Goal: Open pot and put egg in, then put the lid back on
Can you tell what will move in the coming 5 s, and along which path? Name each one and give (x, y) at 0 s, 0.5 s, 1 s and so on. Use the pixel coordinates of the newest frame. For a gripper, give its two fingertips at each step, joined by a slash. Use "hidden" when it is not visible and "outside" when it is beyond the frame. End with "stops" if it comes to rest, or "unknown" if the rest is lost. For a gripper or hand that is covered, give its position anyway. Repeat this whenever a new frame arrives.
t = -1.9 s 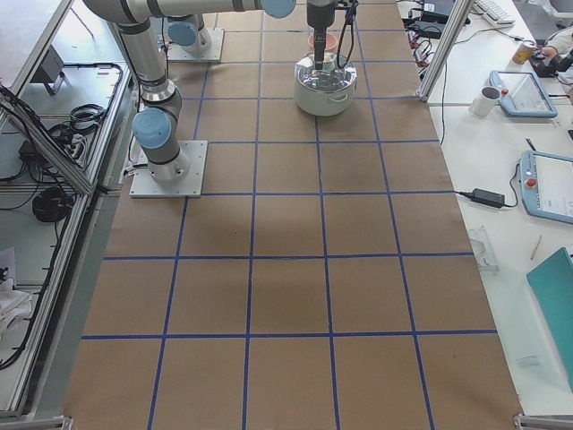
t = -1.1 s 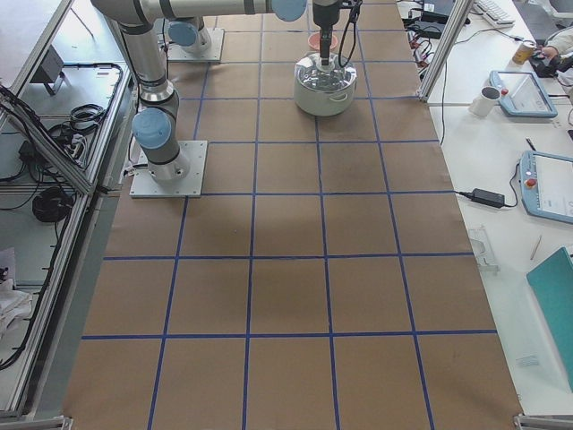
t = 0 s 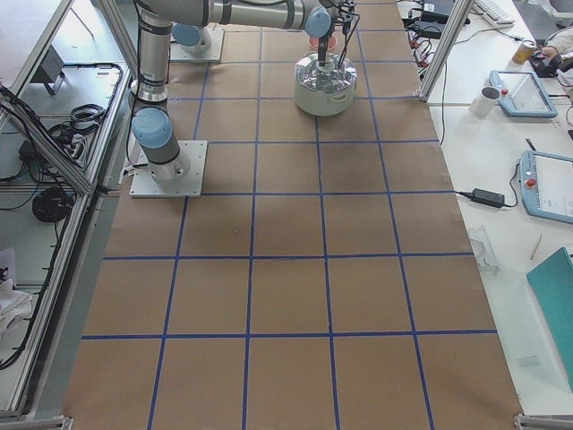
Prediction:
glass pot lid: (326, 73) (326, 73) (326, 72) (330, 75) (336, 83) (338, 98) (338, 114) stops
robot's left gripper: (328, 29)/(328, 41) (323, 33)/(324, 45) (323, 35)/(323, 47) (322, 38)/(322, 49) (322, 40)/(322, 49) (322, 43)/(322, 48) (322, 34)/(323, 39) (320, 19)/(320, 25) (328, 33)/(330, 39) (333, 64)/(334, 70) (329, 77)/(330, 83)
robot's right gripper: (325, 49)/(322, 65) (324, 55)/(323, 67) (324, 59)/(324, 67) (327, 55)/(327, 63) (336, 58)/(336, 67) (338, 87)/(339, 97) (338, 97)/(340, 107) stops

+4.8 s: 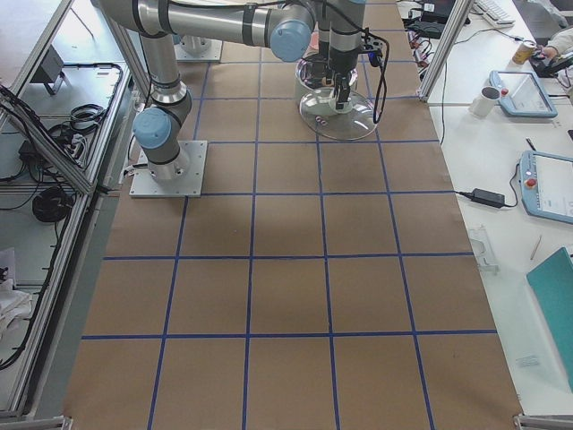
glass pot lid: (338, 115) (338, 114) (338, 114) (338, 114) (337, 107) (337, 97) (335, 84) (333, 67) (330, 65) (328, 67) (326, 69)
robot's left gripper: (330, 75)/(331, 81) (328, 78)/(329, 84) (328, 72)/(329, 84) (328, 69)/(330, 82) (319, 47)/(321, 60) (314, 17)/(316, 30) outside/(314, 3) outside stops
robot's right gripper: (338, 97)/(340, 108) (338, 97)/(340, 107) (338, 97)/(340, 107) (337, 96)/(339, 107) (337, 96)/(339, 106) (337, 87)/(338, 98) (336, 67)/(335, 77) (334, 51)/(332, 60) (329, 49)/(326, 57) (325, 53)/(322, 60) (323, 57)/(321, 64)

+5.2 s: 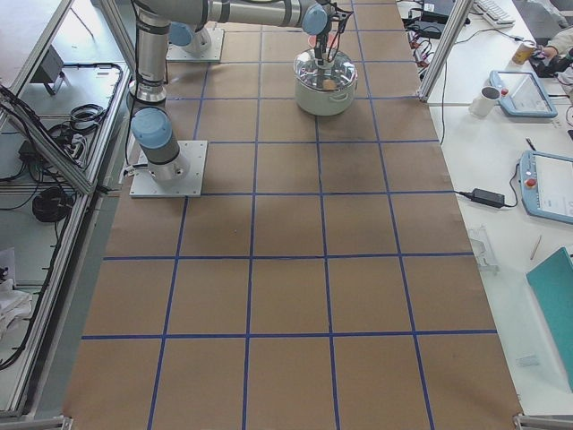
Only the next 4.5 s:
robot's right gripper: (324, 57)/(321, 65) (326, 57)/(324, 64) (326, 57)/(324, 64) (325, 57)/(323, 65) (325, 57)/(323, 67) (332, 50)/(329, 65) (321, 46)/(321, 63) (313, 45)/(315, 62) stops

